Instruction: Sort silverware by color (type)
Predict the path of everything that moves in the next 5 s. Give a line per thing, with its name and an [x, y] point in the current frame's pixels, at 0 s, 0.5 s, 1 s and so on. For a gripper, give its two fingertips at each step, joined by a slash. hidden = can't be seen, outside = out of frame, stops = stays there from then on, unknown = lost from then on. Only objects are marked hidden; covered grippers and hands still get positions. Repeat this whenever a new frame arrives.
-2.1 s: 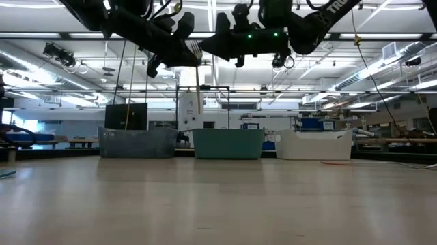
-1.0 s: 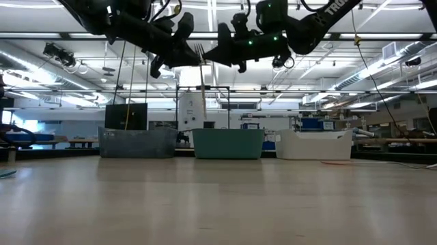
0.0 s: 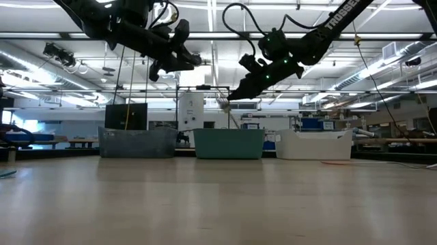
blue metal utensil: [4, 174] [4, 174] [4, 174] [4, 174] [4, 174] [4, 174] [8, 175] [14, 176] [24, 177] [37, 176] [37, 176]
robot's left gripper: [195, 67]/[198, 62] [189, 87]/[193, 83] [133, 121]/[138, 115] [57, 118]/[63, 111] [0, 133]/[14, 126] outside outside outside outside [62, 101]/[39, 98] [49, 141]/[18, 144]
robot's right gripper: [228, 97]/[228, 97] [236, 99]/[237, 98] [248, 63]/[250, 61] [263, 25]/[266, 24] [266, 14]/[270, 12] [272, 5]/[276, 3] [275, 2]/outside stops

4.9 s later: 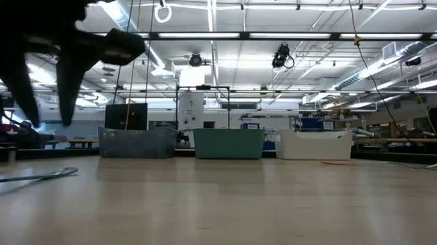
blue metal utensil: [37, 176] [37, 176] [36, 176] [34, 176] [45, 154] [129, 98] [155, 93] [145, 110] hidden hidden hidden
robot's left gripper: [62, 124]/[35, 126] [16, 160]/outside [26, 168]/outside outside [17, 190]/[16, 191] [138, 100]/[138, 100] [161, 87]/[161, 88] [152, 112]/[152, 112] [147, 125]/[148, 126] [179, 100]/[181, 99] [206, 66]/[207, 65]
robot's right gripper: outside outside outside [276, 0]/outside [276, 0]/outside outside outside [296, 13]/[299, 10] [303, 19]/[306, 15] [313, 24]/[317, 20] [285, 53]/[287, 52]

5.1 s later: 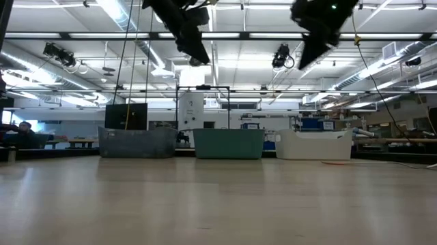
red and black wire: [379, 164] [379, 164] [379, 164] [379, 164] [380, 164] [381, 164] [351, 141] [305, 108] [306, 120] [311, 135] hidden
robot's left gripper: [207, 63]/[208, 62] [205, 65]/[206, 64] [204, 65]/[205, 64] [204, 65]/[205, 64] [204, 65]/[206, 64] [204, 65]/[206, 64] [204, 65]/[206, 64] [204, 65]/[206, 64] [204, 65]/[206, 64] [204, 65]/[205, 64] [222, 52]/[223, 48]
robot's right gripper: [296, 67]/[298, 67] [360, 99]/[362, 102] [382, 132]/[383, 133] [382, 149]/[384, 149] [384, 161]/[386, 161] [382, 172]/[385, 170] [363, 157]/[364, 157] [295, 89]/[296, 89] [303, 117]/[304, 115] [306, 104]/[308, 101] [289, 44]/[293, 43]

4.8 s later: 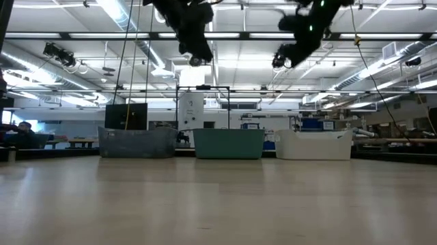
gold metal utensil: hidden hidden hidden hidden hidden hidden hidden [421, 180] [365, 64] hidden hidden
robot's left gripper: [210, 61]/[211, 58] [250, 39]/[251, 33] [315, 39]/[319, 30] [282, 32]/[285, 24] outside outside [230, 1]/outside [221, 10]/outside [223, 18]/[224, 11] outside outside
robot's right gripper: [294, 70]/[297, 67] [287, 25]/[292, 26] [296, 34]/[300, 34] [374, 49]/[375, 53] outside outside outside outside [354, 56]/[354, 57] outside outside

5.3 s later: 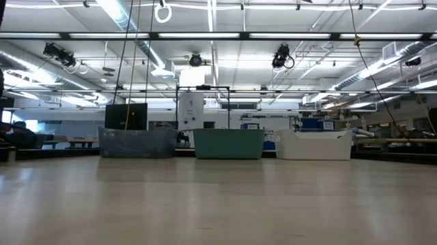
robot's left gripper: outside outside [229, 73]/[229, 73] [229, 103]/[229, 104] [224, 94]/[224, 94] [223, 94]/[224, 95] [218, 109]/[219, 109] [221, 103]/[222, 103] [195, 48]/[198, 47] [141, 2]/outside [105, 11]/[107, 6]
robot's right gripper: outside outside [271, 4]/[277, 2] [276, 26]/[282, 22] [277, 38]/[283, 34] [277, 44]/[283, 40] [277, 43]/[283, 40] [278, 44]/[283, 40] [296, 54]/[303, 54] [306, 55]/[311, 59] [300, 56]/[301, 62]

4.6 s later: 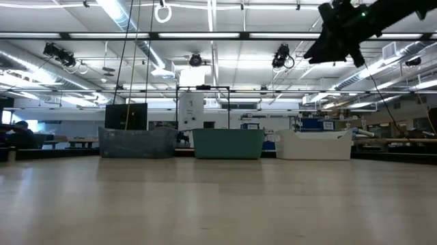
robot's left gripper: outside [103, 17]/[104, 12] [110, 63]/[110, 59] [119, 84]/[120, 80] [119, 83]/[120, 79] [119, 76]/[119, 71] [107, 61]/[102, 54] [106, 53]/[101, 45] [106, 49]/[101, 41] stops
robot's right gripper: [305, 57]/[310, 62] [301, 55]/[301, 61] [306, 74]/[306, 80] [310, 91]/[311, 96] [311, 94]/[312, 100] [316, 62]/[316, 69] [333, 27]/[331, 35] [346, 14]/[343, 23] stops

